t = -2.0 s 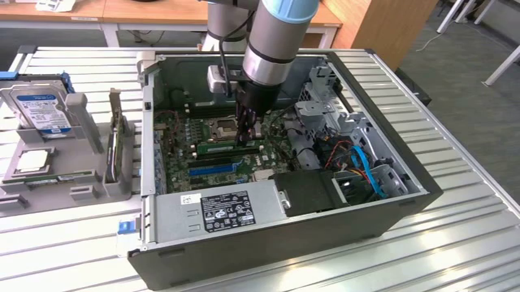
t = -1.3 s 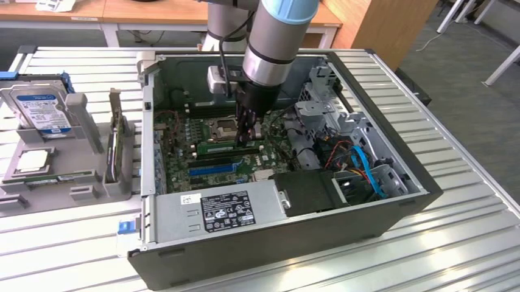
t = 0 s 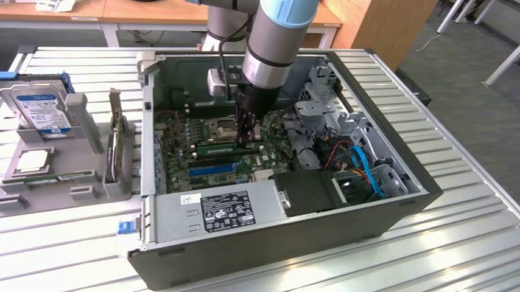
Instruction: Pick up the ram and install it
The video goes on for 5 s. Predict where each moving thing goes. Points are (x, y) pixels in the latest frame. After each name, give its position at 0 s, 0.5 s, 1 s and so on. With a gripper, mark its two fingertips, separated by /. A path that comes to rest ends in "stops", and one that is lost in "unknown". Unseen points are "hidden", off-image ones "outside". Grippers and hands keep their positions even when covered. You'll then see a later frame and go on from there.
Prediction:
black robot gripper: (241, 148)/(240, 144) (241, 148)/(240, 144) (241, 149)/(239, 143) (241, 151)/(239, 142) (242, 150)/(239, 141) (242, 147)/(240, 137) (243, 142)/(240, 132) (244, 139)/(242, 129) (245, 136)/(243, 127) (247, 133)/(244, 124) (247, 130)/(245, 121)

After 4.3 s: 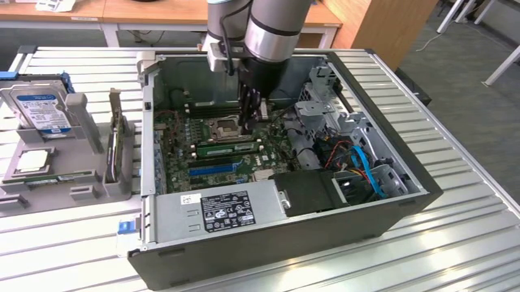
black robot gripper: (246, 135)/(244, 125) (247, 132)/(245, 122) (248, 128)/(246, 119) (249, 125)/(247, 116) (250, 122)/(247, 113) (250, 121)/(248, 112) stops

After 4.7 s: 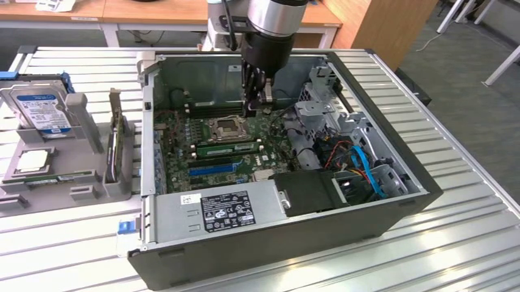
black robot gripper: (250, 117)/(249, 114) (250, 117)/(249, 114) (250, 117)/(249, 114) (250, 117)/(249, 114) (251, 117)/(250, 114) (252, 117)/(251, 114) (253, 117)/(252, 114) (254, 117)/(253, 114) (259, 116)/(258, 114) (262, 116)/(261, 114) (263, 116)/(262, 114)

